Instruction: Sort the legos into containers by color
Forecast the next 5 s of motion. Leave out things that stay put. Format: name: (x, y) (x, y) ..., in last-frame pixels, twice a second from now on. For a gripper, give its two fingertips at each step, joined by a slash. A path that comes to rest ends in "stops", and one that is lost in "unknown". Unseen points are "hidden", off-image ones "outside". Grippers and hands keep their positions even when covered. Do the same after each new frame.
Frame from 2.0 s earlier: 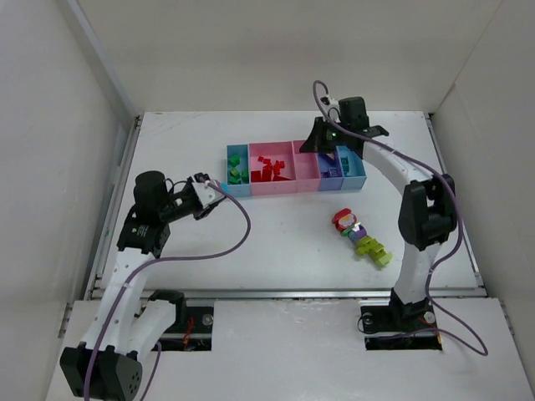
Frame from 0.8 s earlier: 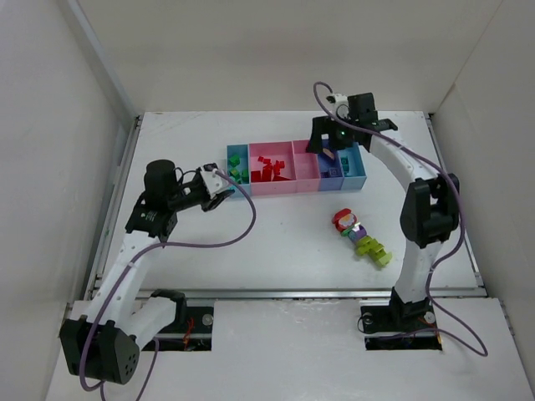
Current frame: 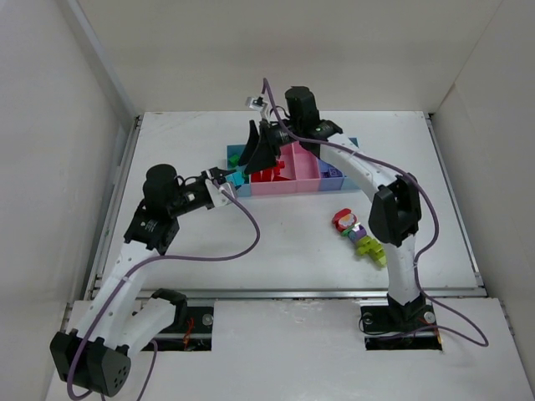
teal lego brick: (239, 180) (236, 179) (234, 179) (234, 180) (236, 179) (239, 179) (238, 178) (268, 164) hidden (354, 170) (354, 170)
robot's left gripper: (237, 172)/(241, 183) (236, 170)/(240, 180) (229, 163)/(240, 188) (234, 173)/(238, 183) (234, 174)/(238, 185) (234, 175)/(238, 186) (234, 174)/(238, 184) (230, 174)/(234, 184) (231, 174)/(236, 184) (237, 166)/(242, 175) (252, 166)/(256, 176)
robot's right gripper: (244, 173)/(238, 165) (231, 181)/(228, 178) (232, 182)/(229, 180) (233, 182)/(230, 180) (236, 183)/(231, 179) (245, 179)/(240, 176) (237, 179)/(235, 178) (269, 164)/(269, 164) (341, 136)/(350, 136) (349, 148)/(372, 147) (322, 139)/(342, 134)

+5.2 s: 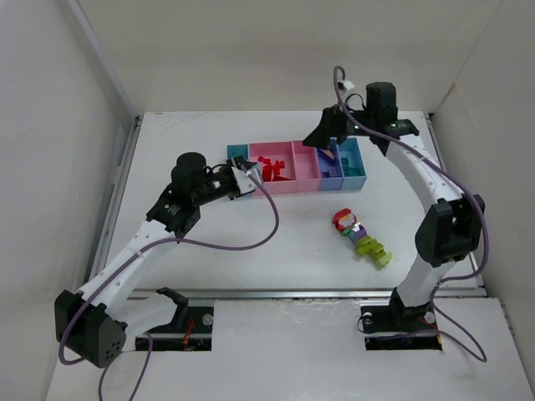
teal lego brick: hidden (259, 171) (258, 174) (255, 171) hidden hidden hidden (353, 169) hidden hidden hidden
robot's left gripper: (258, 165)/(262, 175) (264, 161)/(267, 172) (260, 166)/(264, 176) (259, 165)/(263, 175) (257, 157)/(265, 176) (245, 156)/(263, 188) (238, 164)/(258, 195) (236, 166)/(256, 196) (234, 170)/(256, 199) (235, 176)/(257, 206) (236, 176)/(258, 205)
robot's right gripper: (301, 143)/(313, 135) (261, 164)/(258, 156) (268, 165)/(265, 159) (254, 178)/(248, 170) (248, 173)/(246, 169) (302, 140)/(311, 139) (347, 149)/(359, 149) (337, 151)/(365, 149) (324, 215)/(348, 204) (336, 228)/(360, 216) (329, 228)/(346, 217)

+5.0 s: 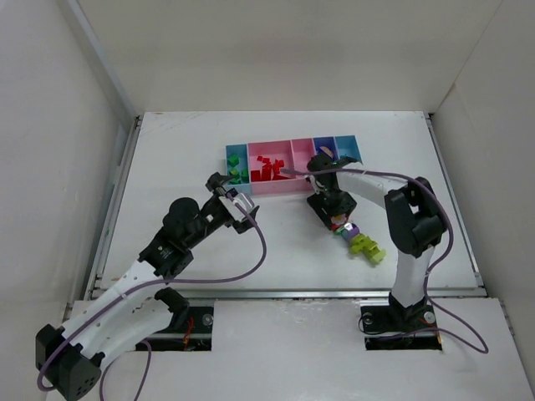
red flower lego piece: (337, 219) (270, 233) (260, 229) (260, 229) (260, 229) (260, 229) (260, 229) (261, 229) (261, 229) (263, 228) (267, 227)
flat green lego plate: (343, 227) (287, 239) stops
purple lego brick: (350, 232) (296, 240) stops
lime green lego piece: (367, 248) (319, 243) stops
robot's left gripper: (236, 176)/(258, 205) (232, 178)/(254, 206) (219, 168)/(245, 193) (193, 173)/(219, 189) (192, 178)/(218, 193) (204, 181)/(229, 200) (238, 203)/(252, 232) (254, 222)/(269, 247) (245, 219)/(263, 241) (254, 228)/(263, 240) (256, 216)/(269, 238)
robot's right gripper: (329, 228)/(345, 217) (271, 244)/(283, 222) (262, 204)/(278, 181) (259, 202)/(273, 181) (255, 193)/(268, 175) (251, 187)/(263, 172) (257, 187)/(275, 168) (292, 160)/(318, 148) stops

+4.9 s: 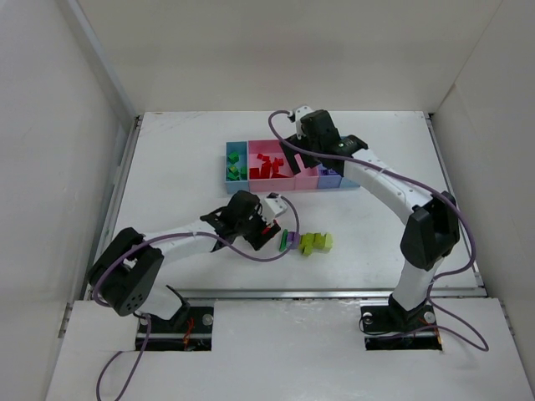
red flower lego piece: (267, 226) (267, 228) hidden hidden hidden (263, 156) (258, 160) (255, 165) (271, 185) (270, 195) (269, 199)
robot's left gripper: (256, 219)/(268, 237) (265, 204)/(265, 233) (277, 211)/(264, 237) (276, 217)/(268, 231) (278, 198)/(275, 215) (262, 144)/(272, 163) (257, 152)/(269, 171) (251, 153)/(264, 171) (263, 179)/(271, 216) (274, 182)/(276, 219) (273, 195)/(274, 207)
robot's right gripper: (293, 164)/(318, 150) (291, 166)/(315, 151) (292, 168)/(315, 152) (292, 171)/(314, 155) (307, 160)/(332, 149) (283, 159)/(303, 146) (256, 173)/(274, 162) (251, 169)/(258, 164) (278, 192)/(281, 181) (276, 210)/(276, 197) (277, 209)/(277, 197)

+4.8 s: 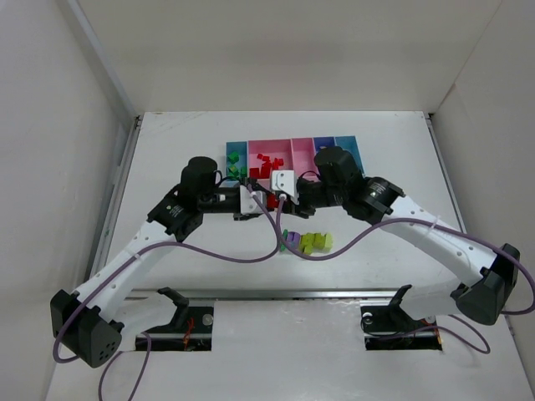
red flower lego piece: (269, 199) hidden (244, 165) (251, 164) (258, 161) (258, 159) (258, 159) (258, 159) (258, 159) (258, 159) hidden
flat green lego plate: (283, 240) (283, 240) (283, 240) (283, 240) (283, 240) (283, 240) (283, 240) (284, 236) (273, 216) (253, 190) hidden
lime green lego piece: (316, 243) (316, 243) (316, 243) (316, 243) (316, 243) (316, 243) (316, 243) (316, 241) (305, 226) (285, 206) (282, 210)
robot's left gripper: (274, 196)/(275, 208) (254, 176)/(258, 187) (237, 162)/(244, 170) (242, 157)/(249, 163) (255, 147)/(269, 159) (256, 141)/(271, 166) (225, 177)/(241, 203) (221, 181)/(238, 205) (231, 197)/(239, 218) (242, 191)/(248, 217) (249, 187)/(253, 201)
robot's right gripper: (277, 210)/(277, 197) (286, 197)/(288, 185) (271, 155)/(276, 147) (268, 154)/(281, 141) (292, 137)/(310, 127) (298, 162)/(315, 142) (290, 243)/(297, 219) (293, 244)/(298, 232) (285, 227)/(289, 219) (258, 200)/(263, 192) (256, 204)/(261, 196)

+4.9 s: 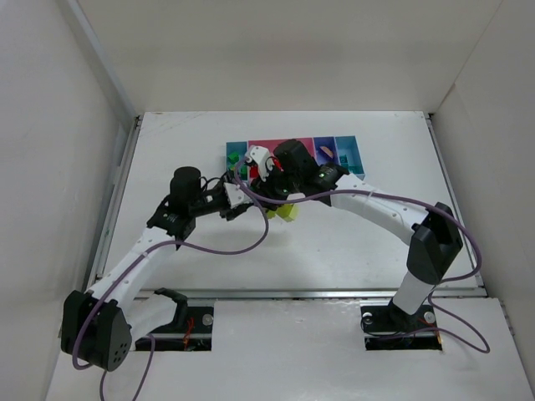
purple lego brick: hidden (263, 201) (280, 204) (281, 202) (291, 176) (280, 169) (272, 168) (270, 166) (273, 161) (275, 156) (280, 154)
lime green lego piece: (282, 210) (287, 211) (303, 215) (303, 214) (310, 194) (296, 189) (285, 189) (281, 192) (280, 194) (279, 195) hidden
robot's left gripper: (248, 186)/(253, 202) (249, 190)/(250, 193) (235, 172)/(237, 174) (231, 164)/(238, 172) (237, 155)/(251, 183) (271, 177)/(272, 210) (279, 170)/(281, 202) (281, 164)/(282, 198) (281, 172)/(282, 194) (278, 181)/(280, 201) (272, 185)/(277, 205)
robot's right gripper: (256, 204)/(261, 196) (258, 205)/(263, 196) (279, 209)/(284, 202) (279, 207)/(285, 200) (289, 178)/(295, 171) (276, 175)/(280, 165) (266, 176)/(269, 165) (263, 179)/(266, 168) (263, 181)/(265, 170) (268, 169)/(271, 158) (279, 150)/(285, 140)

